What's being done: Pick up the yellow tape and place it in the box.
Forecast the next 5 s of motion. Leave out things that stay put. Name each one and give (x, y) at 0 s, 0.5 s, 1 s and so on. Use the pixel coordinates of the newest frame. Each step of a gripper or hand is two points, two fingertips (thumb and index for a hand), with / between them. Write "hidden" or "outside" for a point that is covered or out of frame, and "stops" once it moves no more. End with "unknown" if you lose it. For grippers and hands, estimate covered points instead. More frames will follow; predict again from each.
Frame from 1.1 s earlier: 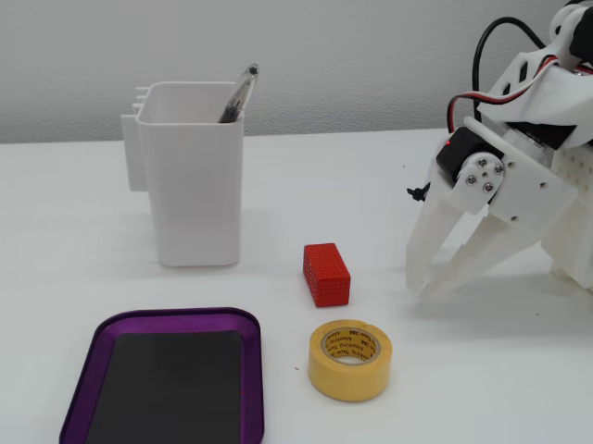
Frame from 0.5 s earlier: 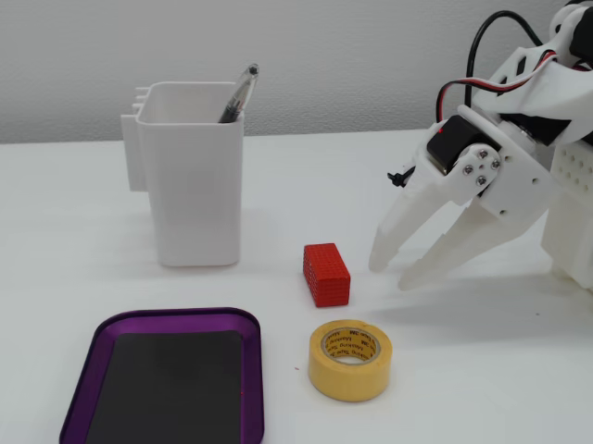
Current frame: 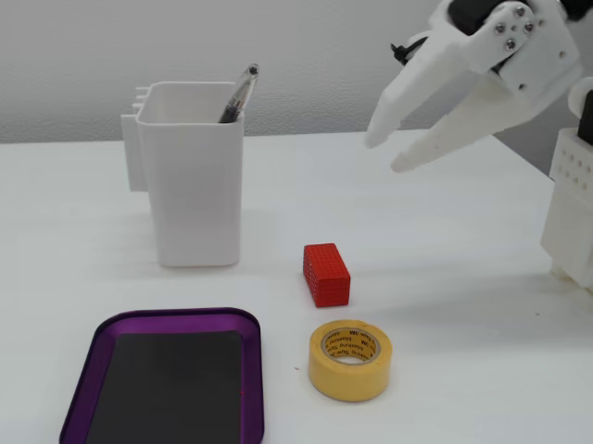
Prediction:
yellow tape roll: (350, 361) (350, 361) (356, 361) (370, 362) (317, 363) (247, 364) (178, 366) (164, 366) stops
gripper: (409, 156)/(399, 150) (389, 221)/(359, 225) (409, 264)/(381, 276) (404, 297)/(380, 307) (310, 241)/(309, 241) (233, 263)/(232, 263) (239, 282)/(227, 283) (258, 137)/(224, 128) (420, 98)/(393, 82) (414, 220)/(394, 207) (434, 252)/(431, 251)

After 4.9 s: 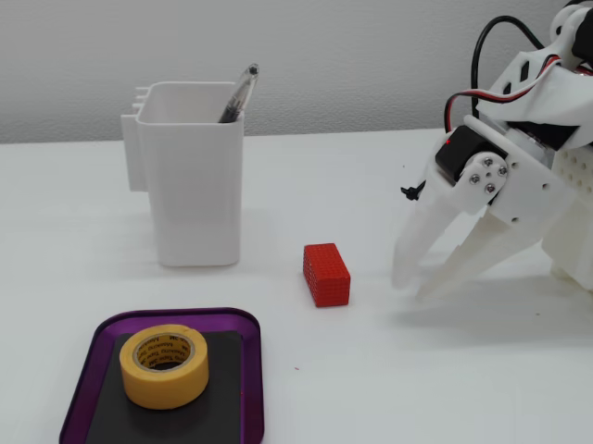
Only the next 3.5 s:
yellow tape roll: (164, 366) (164, 366) (164, 366) (164, 366) (164, 366) (154, 353) (383, 358) (356, 357)
human hand: outside outside outside outside (350, 363)/(310, 327) (148, 387)/(152, 357) (394, 396)/(384, 358) outside
gripper: (430, 249)/(417, 242) (435, 253)/(434, 253) stops

